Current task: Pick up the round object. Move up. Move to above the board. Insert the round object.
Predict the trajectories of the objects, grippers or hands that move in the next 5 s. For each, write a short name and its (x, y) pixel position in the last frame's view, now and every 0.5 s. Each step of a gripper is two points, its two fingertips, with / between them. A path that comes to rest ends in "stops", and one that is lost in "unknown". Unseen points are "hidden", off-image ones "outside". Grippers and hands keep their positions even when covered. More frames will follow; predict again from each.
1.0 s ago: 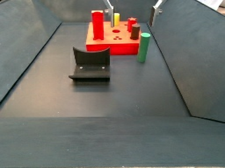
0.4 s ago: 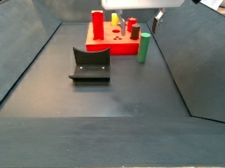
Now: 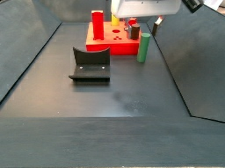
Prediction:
green cylinder peg: (143, 48) (143, 48) (139, 48) (140, 43) (140, 39) (140, 35) (146, 18) (152, 0) (155, 0) hidden hidden
gripper: (130, 38)/(152, 35) (129, 45)/(150, 42) (134, 46)/(143, 45) (133, 47)/(142, 46) (132, 47)/(142, 45) (134, 33)/(144, 32) (140, 16)/(150, 16) outside outside outside outside

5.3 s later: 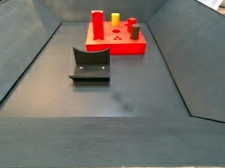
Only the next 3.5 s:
green cylinder peg: hidden (111, 0) (110, 10) (113, 14) (115, 19) (116, 19) (117, 20) (116, 31)
gripper: outside outside (105, 7)/(115, 7) (107, 16)/(116, 16) (111, 16)/(119, 17) (111, 16)/(120, 17) (112, 18)/(121, 19) (111, 29)/(120, 29)

